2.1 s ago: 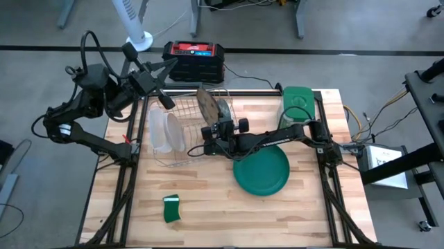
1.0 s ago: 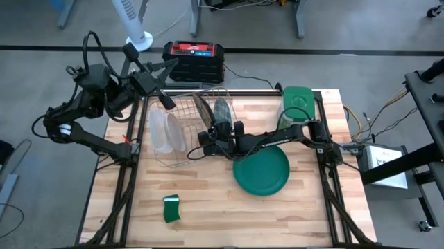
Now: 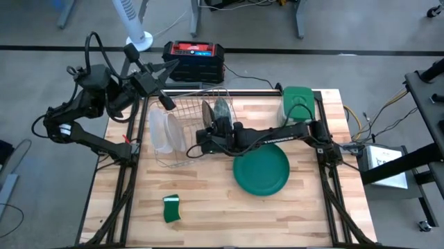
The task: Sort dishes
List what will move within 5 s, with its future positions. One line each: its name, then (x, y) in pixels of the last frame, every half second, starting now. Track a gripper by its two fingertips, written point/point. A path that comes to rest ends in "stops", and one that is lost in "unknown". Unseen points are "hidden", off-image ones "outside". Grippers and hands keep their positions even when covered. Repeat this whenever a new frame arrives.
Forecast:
dark green plate: (261, 168) (261, 168) (261, 168) (261, 168) (261, 168) (261, 168) (261, 168) (262, 167) (262, 166) (262, 160) (262, 155)
robot's left gripper: (178, 61)/(178, 61) (178, 61)/(178, 61) (187, 105)/(187, 105) (191, 133)/(191, 133) (198, 145)/(198, 145) (200, 159)/(200, 159) (198, 164)/(198, 164) (198, 163)/(198, 163) (198, 160)/(198, 160) (198, 157)/(198, 157) (195, 141)/(195, 141)
robot's right gripper: (209, 126)/(215, 125) (221, 120)/(229, 117) (244, 123)/(249, 117) (270, 146)/(275, 140) (282, 156)/(287, 152) (281, 151)/(286, 146) (276, 152)/(280, 148) (277, 148)/(277, 148) (281, 147)/(281, 147) (282, 144)/(282, 144) (281, 133)/(281, 133)

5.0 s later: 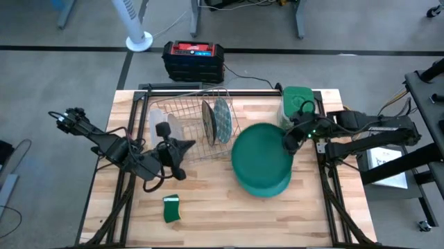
dark green plate: (262, 155) (239, 131) (222, 118) (216, 121) (211, 124) (210, 120) (210, 119) (210, 121) (211, 125) (210, 124) (201, 130)
robot's left gripper: (195, 141)/(195, 141) (171, 109)/(171, 109) (145, 83)/(145, 83) (153, 114)/(153, 114) (163, 128)/(162, 139) (169, 127)/(169, 142) (175, 121)/(177, 136) (178, 117)/(181, 132) (164, 116)/(166, 131) (180, 120)/(182, 134) (182, 126)/(183, 131)
robot's right gripper: (281, 133)/(281, 133) (271, 106)/(271, 106) (246, 97)/(246, 97) (250, 104)/(251, 104) (248, 115)/(249, 115) (248, 112)/(248, 112) (248, 112)/(248, 112) (246, 115)/(246, 115) (246, 115)/(246, 115) (245, 115)/(246, 115) (238, 122)/(238, 122)

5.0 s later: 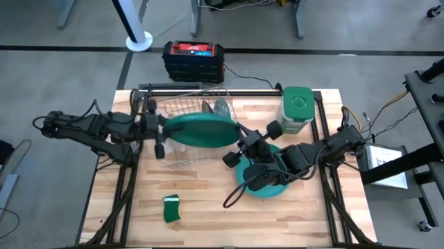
dark green plate: (201, 130) (193, 137) (187, 143) (187, 137) (195, 128) (197, 117) (194, 112) (196, 114) stops
robot's left gripper: (182, 126)/(183, 131) (174, 121)/(174, 122) (177, 130)/(177, 131) (173, 118)/(173, 123) (165, 99)/(169, 116) (133, 72)/(143, 88) (129, 68)/(141, 82) (135, 70)/(147, 84) (141, 72)/(153, 86) (143, 73)/(155, 87) (145, 74)/(156, 88)
robot's right gripper: (238, 122)/(238, 122) (227, 139)/(231, 134) (208, 152)/(217, 140) (209, 142)/(211, 141) (218, 138)/(220, 137) (214, 126)/(216, 125) (206, 122)/(208, 122) (210, 123)/(212, 123) stops

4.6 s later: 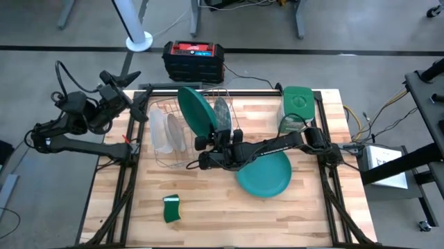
dark green plate: (198, 116) (195, 117) (191, 119) (191, 117) (191, 115) (191, 115) stops
robot's right gripper: (212, 125)/(214, 125) (210, 125)/(212, 125) (208, 125)/(210, 125) (207, 122)/(209, 122) (205, 123)/(207, 123) (203, 125)/(206, 124) (202, 124)/(204, 123) stops

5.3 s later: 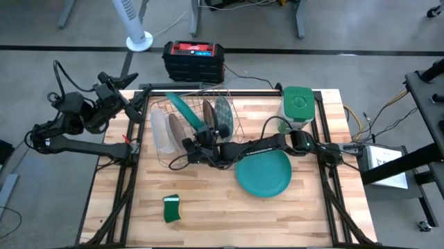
dark green plate: (187, 115) (189, 113) (189, 116) (187, 120) (185, 122) (178, 128) (175, 131) stops
robot's left gripper: (140, 75)/(151, 88) (140, 75)/(152, 88) (140, 75)/(152, 88) (140, 75)/(152, 88) (141, 75)/(152, 88) (142, 75)/(153, 89) (138, 74)/(149, 87) (156, 90)/(165, 102) (148, 109)/(158, 115) (155, 115)/(155, 115) (153, 119)/(153, 119)
robot's right gripper: (198, 123)/(202, 122) (194, 126)/(201, 123) (189, 131)/(199, 127) (190, 139)/(201, 135) (195, 146)/(204, 143) (203, 124)/(211, 117) (174, 120)/(175, 115) (191, 114)/(191, 114) (223, 96)/(223, 96) (239, 96)/(239, 96) (249, 98)/(249, 98)

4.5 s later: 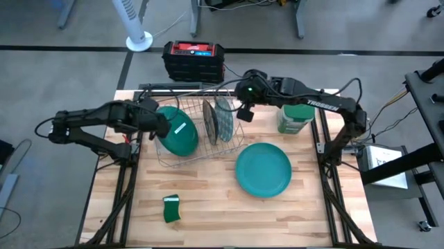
robot's left gripper: (155, 115)/(155, 115) (153, 119)/(153, 119) (147, 121)/(147, 121) (148, 123)/(148, 123) (154, 122)/(154, 122) (168, 114)/(168, 114) (182, 108)/(182, 108) (184, 106)/(184, 106) (175, 107)/(175, 107) (163, 116)/(163, 116) (151, 123)/(151, 123)
robot's right gripper: (239, 96)/(239, 96) (249, 98)/(249, 98) (250, 100)/(250, 100) (250, 100)/(250, 100) (250, 100)/(250, 100) (250, 100)/(250, 100) (252, 105)/(252, 105) (251, 104)/(251, 104) (251, 106)/(251, 106) (253, 108)/(253, 108) (237, 115)/(237, 114)

